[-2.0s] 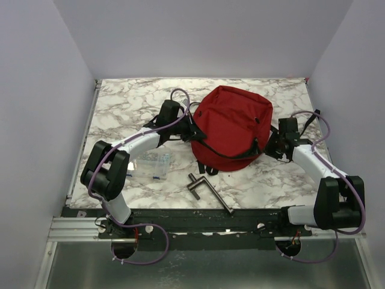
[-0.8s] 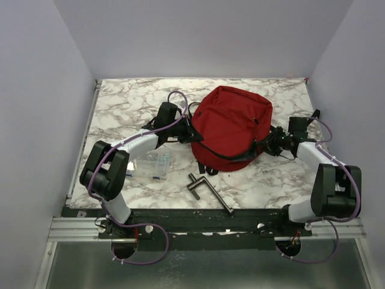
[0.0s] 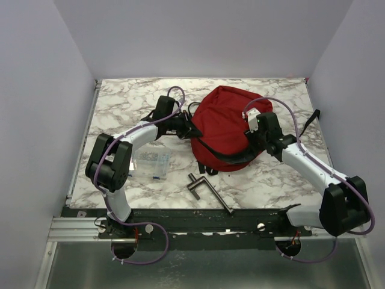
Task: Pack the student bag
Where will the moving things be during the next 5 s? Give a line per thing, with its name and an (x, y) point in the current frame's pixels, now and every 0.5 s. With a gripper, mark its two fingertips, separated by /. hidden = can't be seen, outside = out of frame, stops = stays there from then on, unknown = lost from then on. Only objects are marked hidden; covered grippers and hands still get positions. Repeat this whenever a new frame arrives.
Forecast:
red backpack: (232, 128) (232, 128) (232, 128) (232, 128) (229, 129) (224, 131) (221, 135) stops
robot's left gripper: (202, 135)/(202, 135) (202, 133)/(202, 133) (201, 133)/(201, 133) (202, 133)/(202, 133) (201, 133)/(201, 133) (194, 138)/(201, 133) (187, 145)/(195, 143) (209, 160)/(218, 163) (221, 163)/(231, 165) (222, 163)/(230, 163) (222, 165)/(224, 165)
robot's right gripper: (254, 144)/(262, 139) (254, 144)/(259, 139) (252, 141)/(256, 137) (252, 140)/(253, 139) (250, 143)/(250, 143) (241, 152)/(241, 152) (227, 161)/(227, 161) (229, 155)/(235, 157) (239, 156)/(248, 164) (246, 157)/(257, 168) (241, 162)/(253, 171)

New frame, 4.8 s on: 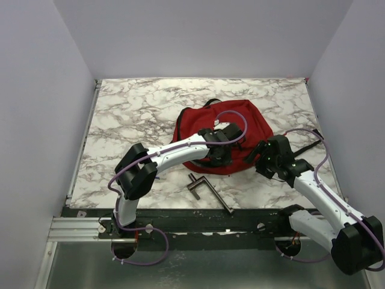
red backpack: (223, 137) (223, 137) (223, 137) (223, 137) (225, 136) (233, 132) (239, 128) (239, 128) (239, 128) (234, 127) (226, 124)
robot's left gripper: (222, 164)/(227, 164) (221, 162)/(227, 162) (221, 161)/(228, 162) (224, 162)/(224, 162) (220, 164)/(220, 164) (193, 151)/(193, 151) (227, 149)/(227, 149) (205, 146)/(213, 149) (203, 147)/(208, 149) (205, 152)/(209, 153) (203, 152)/(203, 152)
robot's right gripper: (244, 159)/(256, 169) (239, 162)/(251, 170) (235, 163)/(246, 173) (233, 165)/(243, 175) (235, 164)/(237, 168) (258, 153)/(258, 153) (253, 144)/(264, 152) (252, 143)/(263, 153) (251, 144)/(262, 152) (251, 143)/(262, 152) (251, 145)/(262, 155)

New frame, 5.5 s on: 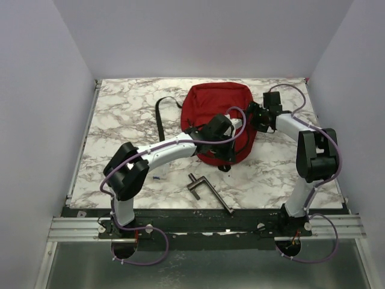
red backpack: (218, 122) (214, 124) (211, 125) (217, 125) (224, 125) (224, 125) (224, 125) (225, 125) (227, 124) (238, 129) (255, 138)
robot's left gripper: (235, 162)/(235, 162) (244, 154)/(244, 154) (242, 157)/(242, 157) (206, 154)/(206, 154) (219, 151)/(219, 151) (217, 161)/(221, 161) (214, 151)/(222, 154) (216, 156)/(219, 158) (213, 153)/(213, 153) (211, 147)/(214, 148) (216, 142)/(223, 144)
robot's right gripper: (240, 122)/(253, 128) (250, 133)/(260, 142) (246, 144)/(246, 144) (263, 139)/(263, 139) (259, 132)/(269, 140) (243, 148)/(250, 156) (241, 149)/(246, 155) (241, 150)/(245, 155) (250, 151)/(250, 151) (278, 151)/(278, 151) (310, 153)/(310, 153)

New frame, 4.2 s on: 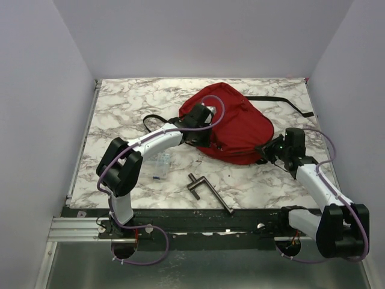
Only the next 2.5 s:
red backpack: (227, 124) (244, 132) (261, 141) (269, 145) stops
robot's left gripper: (210, 146)/(210, 146) (212, 149)/(217, 150) (215, 142)/(222, 145) (203, 134)/(212, 139) (150, 111)/(170, 120) (127, 107)/(152, 114)
robot's right gripper: (257, 148)/(257, 148) (287, 156)/(287, 156) (312, 147)/(319, 155) (302, 109)/(316, 118) (299, 83)/(318, 92) (309, 79)/(330, 88)

